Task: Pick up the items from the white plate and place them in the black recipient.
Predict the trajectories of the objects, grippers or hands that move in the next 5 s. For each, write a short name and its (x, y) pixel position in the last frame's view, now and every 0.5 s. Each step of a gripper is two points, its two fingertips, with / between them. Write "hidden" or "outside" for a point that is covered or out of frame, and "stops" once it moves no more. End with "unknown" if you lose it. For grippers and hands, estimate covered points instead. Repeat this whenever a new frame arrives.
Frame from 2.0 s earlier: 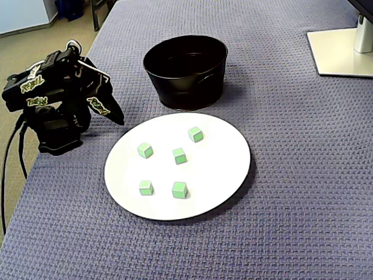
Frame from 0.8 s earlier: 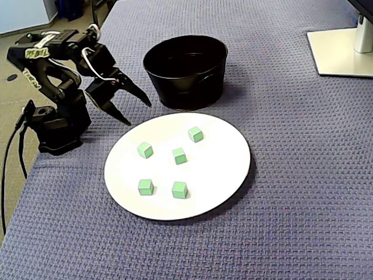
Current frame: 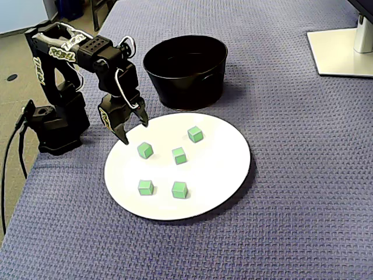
green cube: (145, 150) (145, 150) (145, 150) (143, 152) (149, 106) (173, 46) (189, 54) hidden hidden hidden hidden
gripper: (129, 148)/(142, 140) (139, 158)/(151, 150) (139, 161)/(148, 154) (139, 159)/(141, 158) (144, 114)/(146, 113) (167, 10)/(168, 8) (186, 62)/(187, 60) (176, 58)/(191, 43) (167, 111)/(190, 101) (182, 135)/(201, 125) (189, 143)/(206, 135)

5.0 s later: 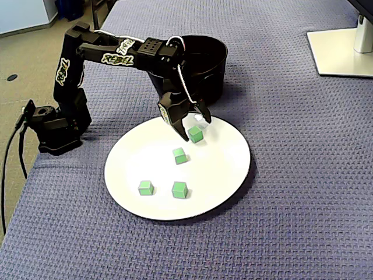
green cube: (195, 134) (194, 135) (185, 40) (193, 35) (196, 71) stops
green cube: (179, 156) (179, 156) (179, 156) (179, 156) (179, 156) (179, 156) (179, 156) (179, 134) (179, 113) (184, 71) (192, 20)
gripper: (189, 143)/(206, 135) (191, 143)/(193, 142) (182, 43)/(184, 41) (194, 57)/(195, 56) (188, 60)/(201, 44) (155, 105)/(181, 94) (166, 156)/(189, 152) (169, 164)/(185, 160) (170, 164)/(172, 163) (178, 11)/(179, 8) (194, 46)/(195, 44)

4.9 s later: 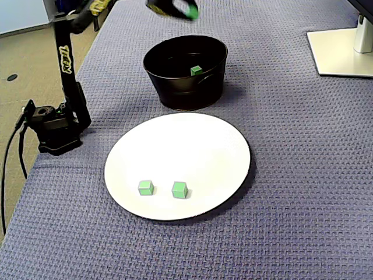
green cube: (192, 12) (194, 52) (196, 76) stops
green cube: (146, 187) (146, 187) (146, 187) (146, 187) (146, 188) (145, 190) (143, 193) (167, 103) (184, 34) hidden hidden
gripper: (194, 25)/(194, 24) (186, 71)/(198, 57) (146, 92)/(161, 75) (126, 186)/(145, 163) (133, 203)/(147, 183) (144, 209)/(154, 195) (141, 206)/(142, 205) (159, 119)/(162, 118) (188, 19)/(189, 17) (184, 58)/(194, 43) (175, 70)/(192, 49)

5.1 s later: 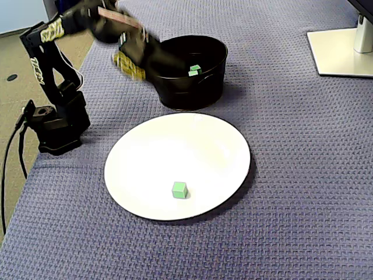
green cube: (180, 190) (180, 190) (180, 190) (178, 191) (174, 196) (173, 163) (175, 39) (180, 48) hidden hidden hidden
gripper: (176, 99)/(194, 80) (170, 187)/(189, 167) (170, 209)/(193, 187) (174, 214)/(192, 198) (174, 212)/(176, 210) (171, 181)/(173, 179) (182, 32)/(183, 30) (183, 55)/(184, 54) (180, 60)/(193, 44) (159, 70)/(163, 59) (147, 111)/(147, 111)

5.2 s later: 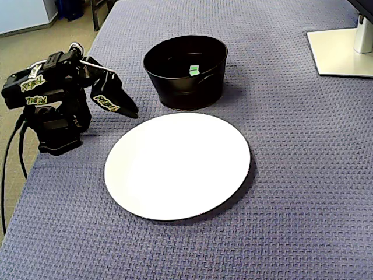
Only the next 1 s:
gripper: (139, 116)/(139, 116) (117, 128)/(117, 128) (117, 129)/(118, 127)

